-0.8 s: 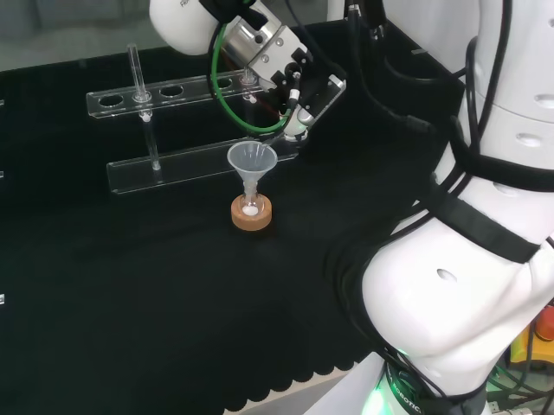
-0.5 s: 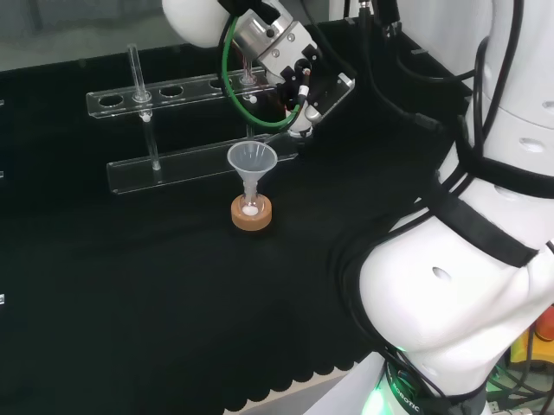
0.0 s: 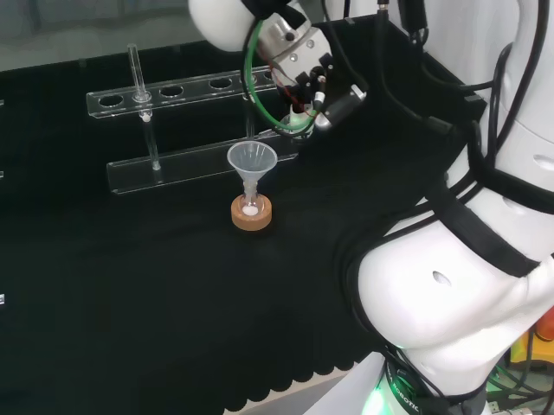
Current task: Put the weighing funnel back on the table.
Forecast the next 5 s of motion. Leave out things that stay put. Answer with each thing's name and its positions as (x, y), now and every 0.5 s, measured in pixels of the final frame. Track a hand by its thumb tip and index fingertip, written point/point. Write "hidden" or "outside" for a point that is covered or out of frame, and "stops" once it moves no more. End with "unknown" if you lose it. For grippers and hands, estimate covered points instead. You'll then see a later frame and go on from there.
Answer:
glass weighing funnel: (287, 126) (303, 129) (319, 134) (327, 142) (331, 146) (333, 150) (333, 153) (335, 156) stops
robot hand: (299, 134)/(304, 120) (315, 139)/(321, 125) (330, 145)/(336, 131) (337, 152)/(344, 138) (341, 155)/(347, 141) (342, 159)/(349, 145) (341, 161)/(349, 148) (344, 165)/(351, 151) (344, 166)/(351, 152) (342, 163)/(356, 151) (340, 161)/(359, 150)

